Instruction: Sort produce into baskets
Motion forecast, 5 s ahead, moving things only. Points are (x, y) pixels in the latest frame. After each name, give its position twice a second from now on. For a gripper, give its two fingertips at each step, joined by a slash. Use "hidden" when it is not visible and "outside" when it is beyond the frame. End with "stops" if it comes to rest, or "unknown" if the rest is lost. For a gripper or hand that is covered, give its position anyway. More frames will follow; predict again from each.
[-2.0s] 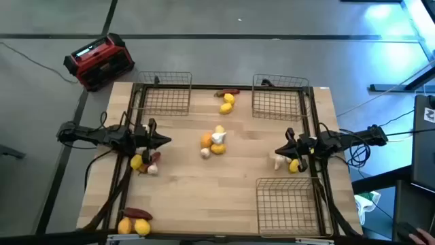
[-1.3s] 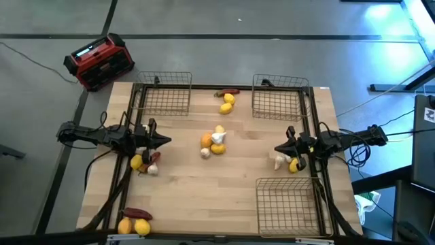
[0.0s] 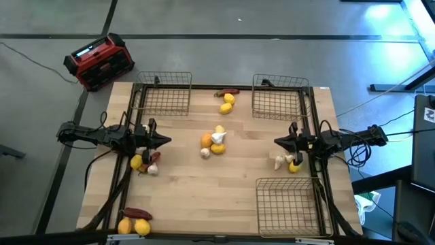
robot's left gripper: (171, 140)/(171, 141) (171, 140)/(171, 141) (171, 140)/(171, 141) (171, 140)/(171, 141) (171, 140)/(171, 140) (166, 131)/(166, 131) (165, 127)/(165, 127) (185, 131)/(185, 131) (197, 131)/(197, 131) (205, 134)/(205, 140) (213, 142)/(215, 151)
robot's right gripper: (274, 141)/(274, 140) (276, 128)/(277, 127) (278, 125)/(278, 124) (278, 125)/(278, 125) (277, 130)/(277, 129) (278, 129)/(278, 129) (265, 131)/(265, 130) (253, 136)/(253, 135) stops

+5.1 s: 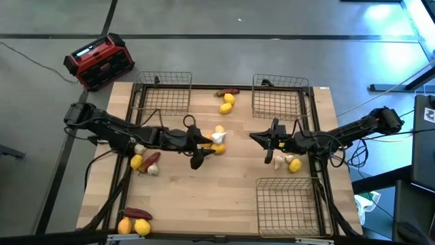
robot's left gripper: (213, 143)/(215, 151) (210, 150)/(213, 156) (209, 153)/(212, 159) (197, 162)/(199, 168) (179, 153)/(182, 159) (170, 146)/(174, 150) (171, 145)/(175, 149) (168, 150)/(172, 154) (169, 151)/(170, 153) (180, 143)/(181, 145) (180, 110)/(182, 112)

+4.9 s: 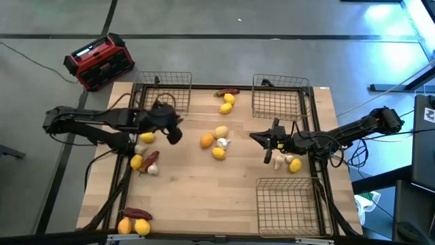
robot's left gripper: (182, 116)/(183, 119) (180, 93)/(182, 95) (178, 83)/(181, 84) (175, 84)/(177, 85) (173, 90)/(176, 91) (174, 92)/(176, 93) (172, 90)/(177, 92) (181, 85)/(185, 88) (198, 116)/(200, 121) (213, 140)/(214, 146) (214, 149)/(215, 155)
robot's right gripper: (250, 135)/(250, 134) (250, 133)/(250, 132) (250, 133)/(250, 132) (250, 133)/(250, 132) (250, 133)/(250, 132) (250, 133)/(250, 132) (250, 133)/(250, 132) (250, 133)/(250, 132) (250, 133)/(250, 132) (243, 133)/(244, 133) (234, 134)/(234, 133)

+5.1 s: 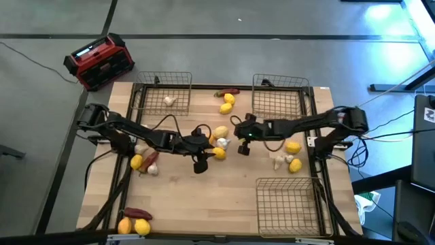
large white garlic bulb: (222, 144) (222, 144) (222, 144) (221, 143) (226, 137) (220, 152) (213, 160) stops
robot's left gripper: (214, 148)/(215, 154) (214, 149)/(215, 155) (214, 148)/(216, 154) (214, 148)/(216, 154) (215, 149)/(216, 155) (218, 150)/(219, 157) (215, 152)/(216, 159) (213, 149)/(215, 155) (215, 152)/(216, 157) (216, 151)/(218, 159) (222, 154)/(224, 163)
robot's right gripper: (235, 136)/(235, 136) (231, 144)/(232, 138) (228, 146)/(228, 140) (227, 145)/(227, 144) (233, 140)/(233, 139) (226, 154)/(226, 154) (217, 167)/(217, 166) (220, 161)/(220, 160) (221, 161)/(221, 159) (220, 162)/(220, 156) (235, 158)/(235, 152)

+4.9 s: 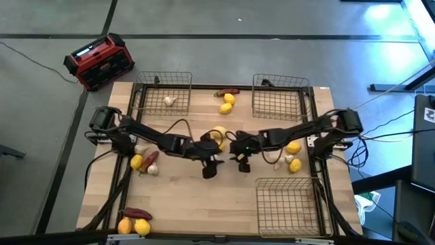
large white garlic bulb: (213, 160) hidden (207, 161) (203, 158) (201, 157) (198, 156) (196, 155) (196, 152) (195, 146) (194, 140) hidden
robot's left gripper: (222, 152)/(224, 162) (226, 154)/(226, 163) (218, 155)/(218, 164) (213, 155)/(213, 161) (209, 150)/(210, 156) (208, 155)/(208, 161) (206, 157)/(206, 160) (203, 157)/(203, 159) (201, 156)/(201, 156) (205, 140)/(205, 141) (193, 114)/(193, 115)
robot's right gripper: (231, 159)/(231, 153) (247, 151)/(247, 146) (247, 150)/(247, 144) (245, 149)/(245, 144) (245, 150)/(245, 144) (245, 149)/(245, 143) (244, 150)/(245, 144) (244, 150)/(245, 145) (244, 150)/(244, 145) (238, 149)/(238, 143) (231, 147)/(232, 141)

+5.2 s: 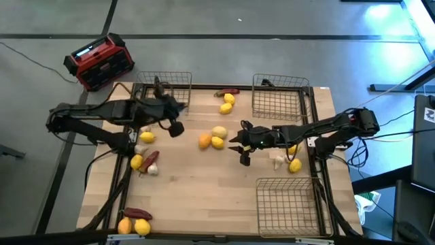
robot's left gripper: (187, 104)/(187, 105) (180, 83)/(180, 84) (171, 75)/(172, 75) (171, 80)/(171, 80) (169, 87)/(169, 87) (168, 88)/(169, 88) (166, 85)/(171, 87) (182, 89)/(186, 92) (194, 125)/(195, 130) (180, 158)/(181, 162) (157, 163)/(159, 167)

